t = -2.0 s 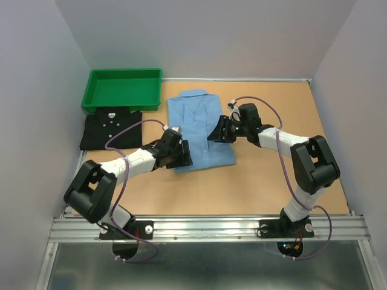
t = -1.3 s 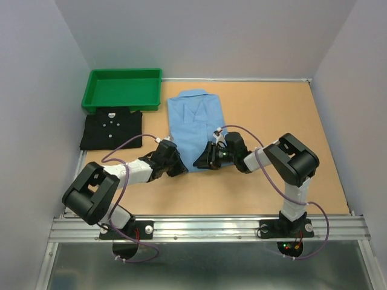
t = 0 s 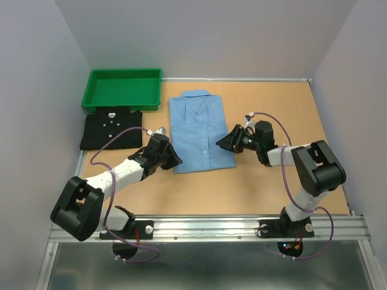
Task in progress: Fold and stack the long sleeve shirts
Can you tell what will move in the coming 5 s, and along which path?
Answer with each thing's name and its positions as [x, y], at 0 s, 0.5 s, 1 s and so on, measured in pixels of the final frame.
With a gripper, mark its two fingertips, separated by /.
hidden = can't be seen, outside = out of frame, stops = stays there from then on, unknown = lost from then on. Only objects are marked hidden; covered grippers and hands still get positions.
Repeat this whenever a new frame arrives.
light blue long sleeve shirt: [201, 132] [201, 132] [201, 132] [202, 132] [200, 134] [208, 147] [207, 153] [205, 154] [203, 150] [199, 149] [199, 149]
robot's left gripper: [180, 162]/[181, 161] [183, 139]/[184, 139] [183, 141]/[184, 140] [180, 139]/[181, 139] [177, 148]/[178, 148] [197, 168]/[198, 167] [209, 165]/[220, 160] [167, 147]/[180, 142] [164, 157]/[176, 152] [180, 155]/[193, 151] [196, 169]/[203, 168]
robot's right gripper: [215, 143]/[219, 146] [204, 118]/[207, 121] [211, 119]/[214, 123] [194, 121]/[197, 124] [195, 140]/[199, 143] [216, 132]/[224, 133] [238, 150]/[246, 152] [237, 162]/[243, 164] [234, 151]/[237, 151] [224, 138]/[230, 138] [223, 162]/[224, 162]

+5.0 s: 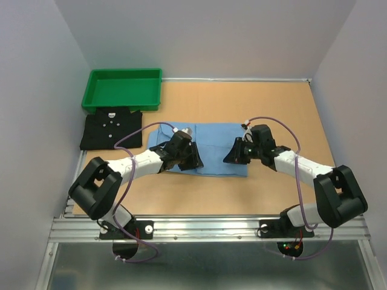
light blue long sleeve shirt: [199, 149] [199, 149] [199, 149] [199, 149] [198, 149] [198, 149] [193, 146] [187, 144] [188, 144] [192, 147] [196, 150]
robot's left gripper: [196, 167]/[203, 166] [198, 173]/[199, 172] [186, 168]/[204, 166] [229, 155]/[244, 161] [238, 169]/[250, 179] [239, 171]/[247, 178] [238, 174]/[238, 174] [230, 173]/[230, 173] [232, 172]/[232, 172] [239, 169]/[239, 169] [243, 169]/[243, 169]
robot's right gripper: [223, 160]/[224, 161] [227, 175]/[228, 176] [233, 158]/[249, 160] [261, 134]/[282, 140] [274, 134]/[296, 141] [271, 135]/[292, 142] [266, 136]/[285, 144] [248, 141]/[262, 152] [235, 147]/[244, 157] [229, 146]/[233, 153] [229, 151]/[229, 151]

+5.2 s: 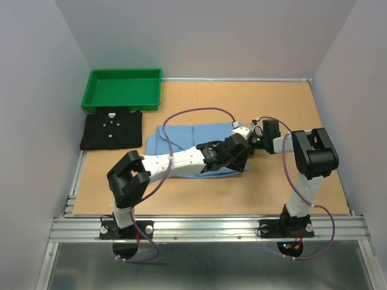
light blue long sleeve shirt: [198, 150] [212, 149] [226, 153] [229, 152] [229, 151] [224, 151] [215, 152] [215, 156] [216, 157] [217, 159] [218, 159]
robot's left gripper: [234, 160]/[245, 164] [175, 141]/[189, 139] [164, 162]/[174, 158] [174, 167]/[183, 163] [186, 168]/[186, 168] [189, 169]/[189, 169] stops
robot's right gripper: [230, 149]/[230, 149] [240, 142]/[240, 142] [251, 140]/[252, 140] [255, 137]/[255, 137] [255, 135]/[255, 135] [248, 128]/[249, 128] [227, 138]/[227, 138] [211, 153]/[212, 152] [205, 157]/[211, 152] [210, 164]/[210, 164] [209, 166]/[209, 166]

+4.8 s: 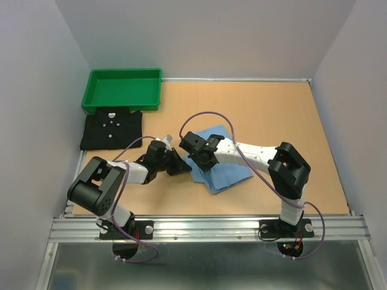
robot's left gripper: [191, 168]/[191, 168] [191, 169]/[191, 169] [191, 168]/[191, 168] [188, 169]/[192, 167] [178, 150]/[187, 145] [202, 137]/[203, 137] [198, 147]/[199, 147] [192, 140]/[196, 138] [202, 144]/[210, 143] [208, 179]/[215, 180] [209, 181]/[215, 181]
robot's right gripper: [209, 166]/[209, 166] [210, 168]/[210, 168] [209, 168]/[209, 168] [205, 170]/[210, 166] [205, 152]/[214, 148] [210, 171]/[214, 170] [208, 192]/[210, 192] [200, 181]/[205, 181] [215, 156]/[221, 156] [221, 171]/[225, 172] [227, 172]/[230, 175]

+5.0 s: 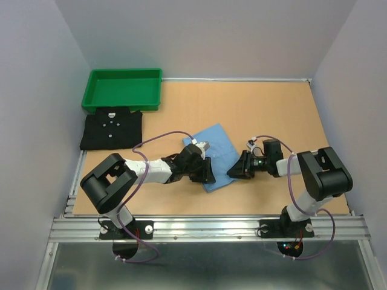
light blue long sleeve shirt: [213, 158] [213, 158] [213, 158] [213, 158] [213, 159] [212, 159] [211, 159] [210, 158] [209, 155] [203, 151] [202, 150]
robot's left gripper: [209, 181]/[215, 181] [209, 181]/[215, 182] [205, 181]/[211, 182] [187, 135]/[193, 133] [189, 140]/[194, 138] [186, 141]/[190, 139] [184, 140]/[189, 138] [175, 141]/[186, 137] [181, 155]/[189, 152] [189, 128]/[198, 129] [163, 127]/[180, 123]
robot's right gripper: [227, 172]/[230, 175] [226, 168]/[228, 169] [228, 176]/[231, 177] [217, 121]/[222, 123] [206, 115]/[210, 119] [208, 122]/[212, 127] [218, 120]/[222, 124] [233, 137]/[240, 140] [237, 171]/[241, 172] [200, 197]/[204, 196] [223, 145]/[236, 145]

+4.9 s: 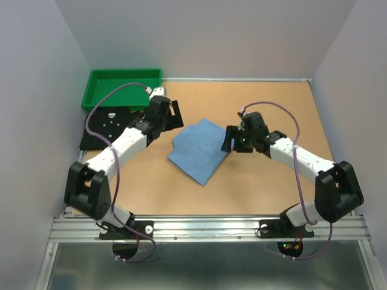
light blue long sleeve shirt: [201, 150] [203, 150] [203, 152] [195, 152] [195, 152] [195, 151] [193, 149] [192, 149] [193, 149] [195, 150] [195, 153]
robot's left gripper: [164, 125]/[181, 122] [166, 167]/[178, 161] [169, 154]/[174, 151] [158, 138]/[173, 135] [191, 147]/[208, 158] [209, 172]/[217, 186] [212, 169]/[215, 173] [213, 170]/[213, 170] [215, 171]/[215, 171] [216, 169]/[216, 169] [220, 171]/[220, 171]
robot's right gripper: [221, 149]/[234, 149] [230, 131]/[240, 133] [229, 151]/[233, 152] [222, 160]/[230, 162] [240, 140]/[257, 146] [255, 133]/[273, 142] [256, 134]/[274, 143] [250, 139]/[266, 150] [230, 141]/[241, 153] [214, 147]/[224, 158] [209, 154]/[211, 157]

